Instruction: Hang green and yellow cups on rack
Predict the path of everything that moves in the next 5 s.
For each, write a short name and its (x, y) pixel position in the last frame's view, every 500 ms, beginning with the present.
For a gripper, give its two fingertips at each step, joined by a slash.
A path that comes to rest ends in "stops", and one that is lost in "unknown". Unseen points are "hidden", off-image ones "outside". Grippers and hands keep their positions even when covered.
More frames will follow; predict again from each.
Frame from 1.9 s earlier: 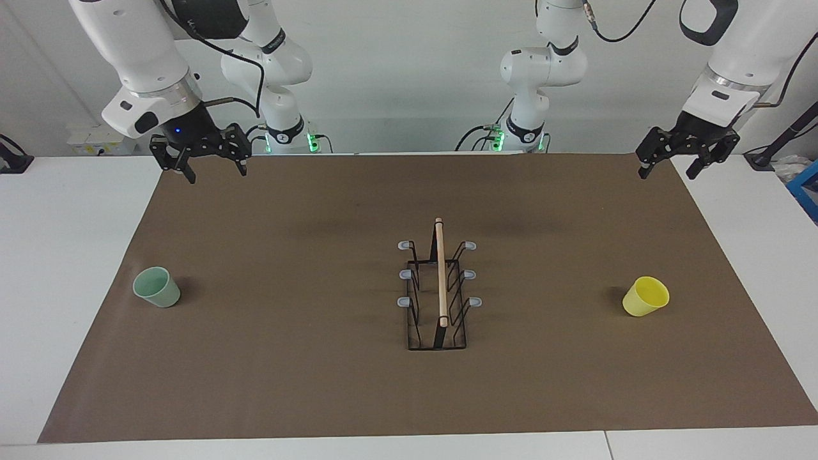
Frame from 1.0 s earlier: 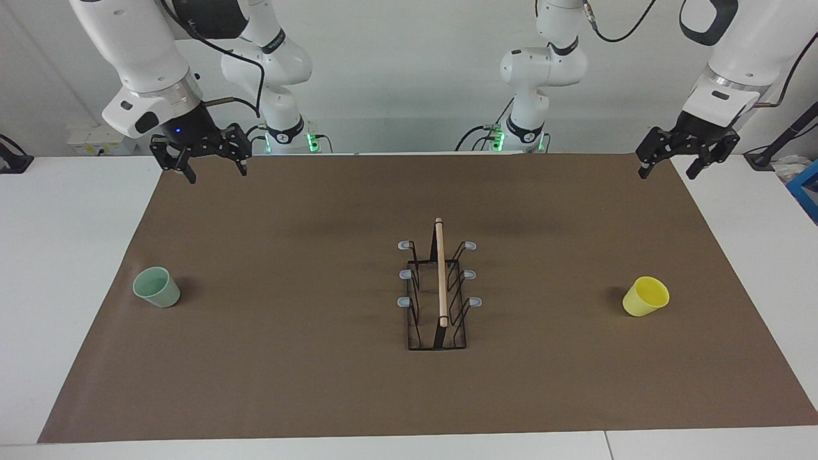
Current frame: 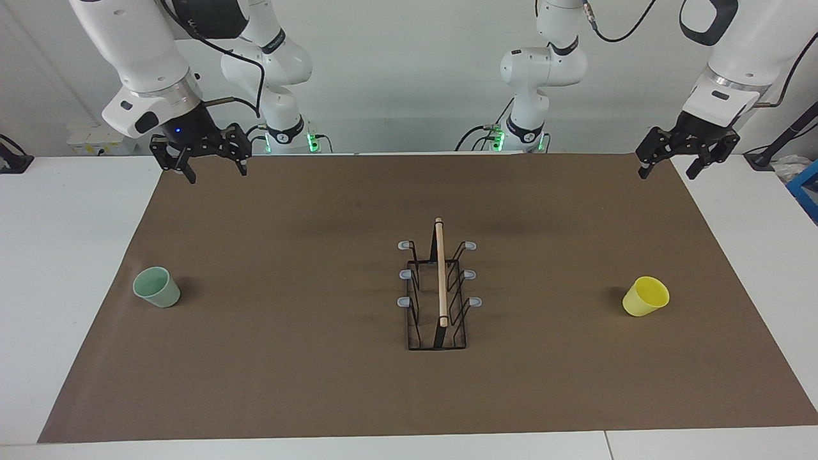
robot's left gripper: (646, 175)/(690, 175) (646, 175)/(690, 175) (646, 175)/(690, 175) (646, 175)/(690, 175) (646, 175)/(690, 175) (644, 175)/(689, 175) (646, 195)/(687, 194) (664, 241)/(687, 226) (681, 283)/(682, 253) (706, 316)/(695, 284) (717, 325)/(696, 293)
robot's right gripper: (196, 179)/(243, 172) (195, 179)/(242, 172) (195, 179)/(242, 172) (196, 181)/(243, 174) (195, 201)/(242, 195) (190, 223)/(238, 215) (178, 235)/(220, 217) (173, 239)/(206, 216) (182, 265)/(196, 236) (195, 285)/(202, 254) (195, 295)/(199, 266)

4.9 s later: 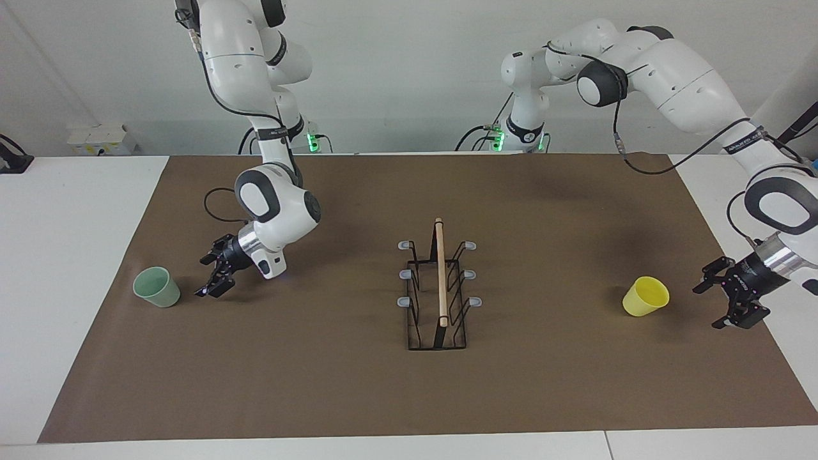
green cup: (157, 287) (157, 287) (157, 287) (157, 287) (164, 284) (176, 274) (200, 257) (284, 230) (315, 222) (346, 215) (390, 202)
yellow cup: (645, 296) (645, 296) (645, 296) (647, 299) (648, 302) (649, 306) (655, 311) (683, 314) (661, 290) (639, 266) (589, 234)
robot's left gripper: (717, 325)/(697, 293) (704, 317)/(676, 287) (682, 309)/(650, 284) (668, 317)/(634, 294) (662, 326)/(626, 305) (660, 329)/(625, 310) (670, 339)/(642, 325) (711, 344)/(681, 328) (710, 327)/(688, 310) (646, 291)/(643, 276) (578, 260)/(590, 251)
robot's right gripper: (198, 294)/(202, 265) (169, 300)/(175, 272) (164, 303)/(169, 275) (160, 304)/(164, 277) (158, 302)/(161, 282) (180, 289)/(188, 269) (221, 260)/(235, 240) (277, 244)/(294, 223) (315, 243)/(330, 217) (355, 224)/(372, 198) (385, 218)/(402, 196)

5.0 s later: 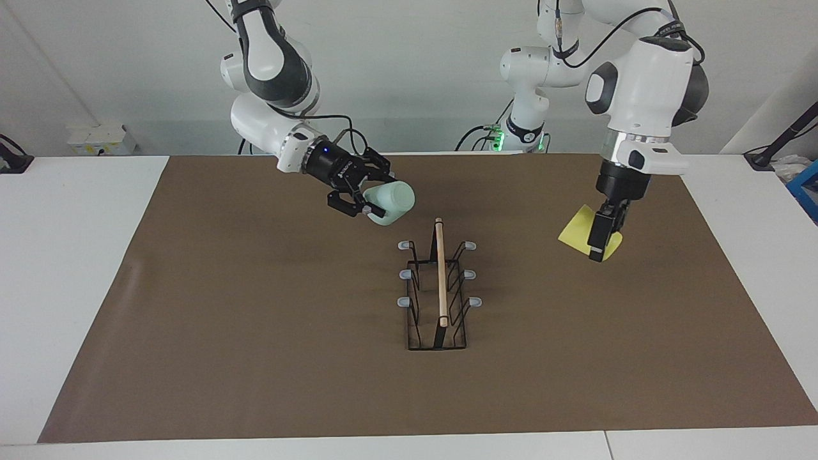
green cup: (390, 202) (405, 218) (406, 228) (412, 238) (415, 244) (414, 247) (413, 248) (407, 255) stops
yellow cup: (591, 234) (532, 235) (499, 238) (493, 250) (489, 258) (478, 253) (471, 245) (464, 253) stops
robot's left gripper: (579, 260)/(591, 251) (527, 257)/(546, 254) (494, 255)/(514, 256) (485, 270)/(505, 271) (483, 276)/(503, 277) (470, 271)/(490, 271) (469, 255)/(488, 253) (472, 252)/(498, 248) (518, 252)/(555, 244) (577, 235)/(618, 233) (623, 192)/(667, 192)
robot's right gripper: (385, 218)/(402, 195) (402, 229)/(418, 208) (403, 237)/(418, 217) (411, 246)/(426, 226) (413, 254)/(427, 234) (412, 258)/(426, 237) (408, 260)/(426, 234) (395, 263)/(418, 237) (388, 261)/(411, 237) (370, 258)/(391, 237) (326, 265)/(342, 250)

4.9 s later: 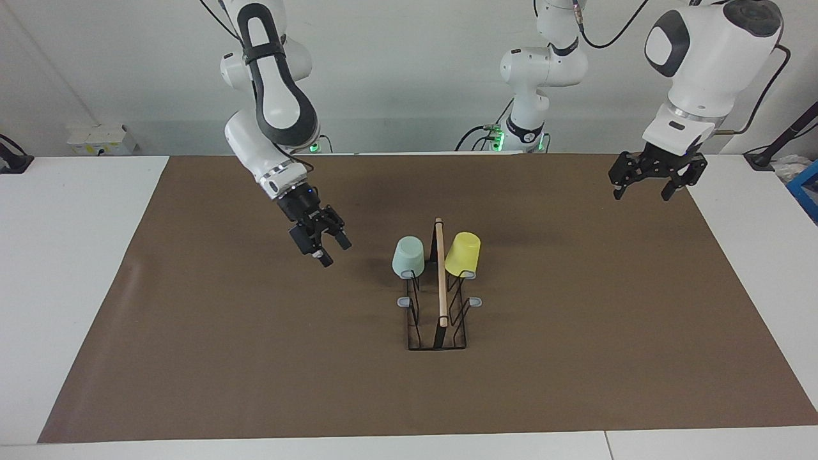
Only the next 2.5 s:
robot's left gripper: (619, 197)/(663, 198) (626, 182)/(672, 183) (630, 180)/(674, 181) (621, 180)/(664, 180) stops
robot's right gripper: (333, 263)/(349, 248) (301, 266)/(308, 247) (283, 234)/(296, 202) (242, 212)/(271, 182) (219, 184)/(259, 165) (222, 186)/(265, 175)

